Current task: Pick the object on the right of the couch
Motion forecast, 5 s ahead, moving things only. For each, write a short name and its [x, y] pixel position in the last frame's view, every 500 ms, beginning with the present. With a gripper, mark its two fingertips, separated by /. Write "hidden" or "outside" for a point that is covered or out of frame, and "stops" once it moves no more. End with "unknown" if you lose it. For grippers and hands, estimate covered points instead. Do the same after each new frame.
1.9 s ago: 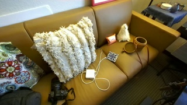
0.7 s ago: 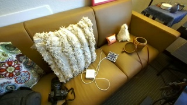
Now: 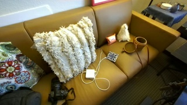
gripper: outside outside outside outside outside [146, 4]/[131, 3] [142, 23]/[129, 21] [150, 31]/[138, 29] [161, 32]/[148, 28] [164, 30]/[152, 25] [159, 32]/[147, 28]

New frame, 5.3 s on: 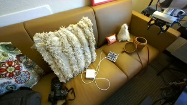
gripper: [158, 34]/[149, 30] [156, 34]/[148, 29] [152, 37]/[144, 34] [152, 38]/[144, 34] [154, 37]/[146, 34] [157, 37]/[149, 34] [156, 37]/[148, 34] [155, 37]/[148, 34] [156, 38]/[150, 35] [156, 38]/[149, 35] [150, 49]/[144, 46]

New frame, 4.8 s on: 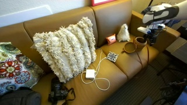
round woven bag with lid and strap: [136, 45] [136, 45] [136, 45] [136, 45] [136, 45] [137, 46] [137, 47] [136, 46] [134, 44] [133, 42] [130, 41]
gripper: [151, 46]/[145, 42] [149, 50]/[143, 46] [149, 49]/[144, 45] [148, 49]/[144, 45] [148, 49]/[144, 45] [150, 51]/[145, 48] [149, 52]/[145, 49] [148, 51]/[146, 50] [146, 48]/[144, 47] [142, 45]/[141, 44] [136, 40]/[135, 38]

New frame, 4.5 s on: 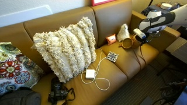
round woven bag with lid and strap: [133, 42] [130, 41] [127, 40] [126, 39] [128, 40] [130, 41] [131, 41] [131, 42] [131, 41] [130, 35] [129, 28]
gripper: [142, 45]/[140, 44] [136, 39]/[135, 38] [133, 37]/[132, 36] [134, 45]/[133, 44] [138, 43]/[136, 42] [139, 41]/[137, 40] [144, 45]/[138, 41] [143, 45]/[138, 41] [140, 42]/[138, 40] [136, 36]/[135, 35] [135, 31]/[134, 30]

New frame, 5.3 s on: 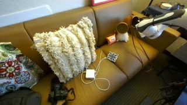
round woven bag with lid and strap: [129, 25] [128, 29] [128, 33] [128, 36] [129, 37] [130, 39] [132, 41] [130, 43] stops
gripper: [136, 28]/[135, 26] [136, 26]/[135, 25] [134, 31]/[133, 30] [135, 34]/[133, 33] [135, 33]/[133, 33] [134, 32]/[133, 33] [136, 33]/[133, 33] [139, 33]/[134, 33] stops

